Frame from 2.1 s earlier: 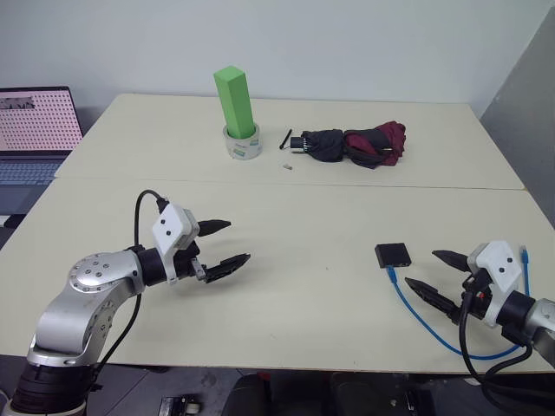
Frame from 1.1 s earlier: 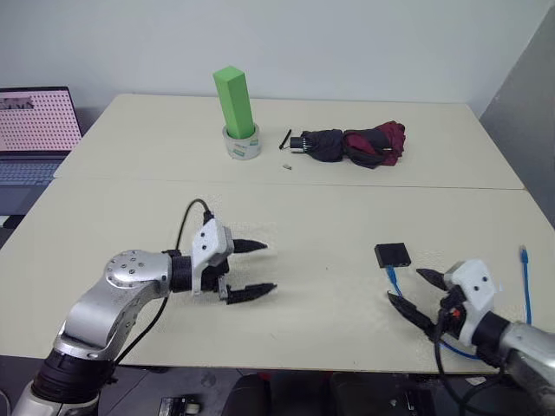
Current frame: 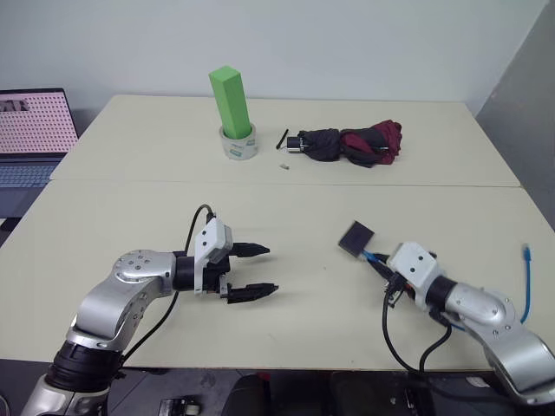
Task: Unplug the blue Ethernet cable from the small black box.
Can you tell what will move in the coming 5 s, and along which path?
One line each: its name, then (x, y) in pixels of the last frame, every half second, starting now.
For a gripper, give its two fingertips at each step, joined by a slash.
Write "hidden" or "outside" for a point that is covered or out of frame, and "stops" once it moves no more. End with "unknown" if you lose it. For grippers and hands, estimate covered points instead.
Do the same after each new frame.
small black box: (356, 239) (302, 238) (287, 249) (286, 252) (287, 257) (288, 261) (287, 263) (286, 264) (287, 265) (288, 266) (289, 270)
blue Ethernet cable: (458, 328) (429, 268) (417, 268) (416, 270) (416, 274) (416, 278) (415, 280) (415, 282) (415, 285) stops
left gripper: (270, 250)/(278, 287) (278, 240)/(284, 265) (285, 240)/(289, 258) (286, 248)/(287, 254) (287, 254)/(288, 260) (289, 259)/(289, 265) (288, 261)/(288, 266) (287, 262)/(287, 267) (288, 264)/(288, 269) (289, 266)/(289, 271) (290, 269)/(290, 274)
right gripper: (372, 254)/(368, 259) (324, 239)/(324, 247) (309, 245)/(311, 253) (312, 247)/(313, 259) (322, 253)/(322, 273) (316, 254)/(314, 275) (309, 258)/(306, 275) (307, 263)/(304, 280) (307, 267)/(304, 286) (305, 269)/(302, 284) (306, 275)/(305, 282)

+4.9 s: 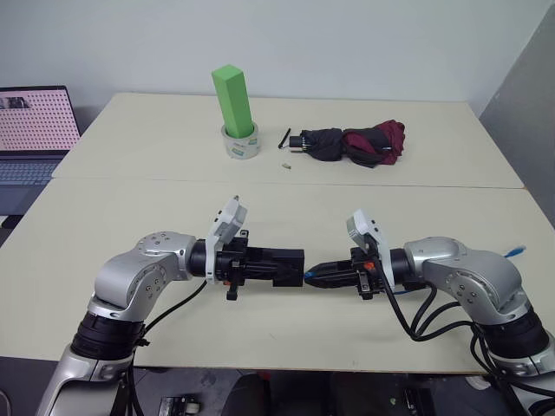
small black box: (289, 268) (289, 276) (289, 275) (290, 270) (289, 271) (289, 274) (289, 277) (279, 279) (271, 268) (267, 236) (215, 200)
blue Ethernet cable: (415, 289) (415, 292) (415, 293) (415, 292) (416, 291) (417, 290) (418, 289) (420, 278) (426, 260) (431, 254) (431, 254)
left gripper: (290, 267)/(290, 272) (290, 278)/(290, 283) (291, 277)/(290, 282) (291, 272)/(290, 277) (290, 274)/(289, 279) (290, 278)/(289, 283) (289, 281)/(288, 286) (279, 283)/(279, 288) (272, 270)/(272, 275) (269, 236)/(271, 241) (212, 197)/(220, 201)
right gripper: (305, 274)/(304, 281) (307, 281)/(306, 288) (309, 277)/(307, 290) (309, 269)/(307, 290) (311, 271)/(307, 290) (309, 274)/(307, 287) (307, 277)/(306, 285) (313, 247)/(313, 253) (327, 195)/(323, 203) (343, 178)/(324, 198) (302, 205)/(290, 238)

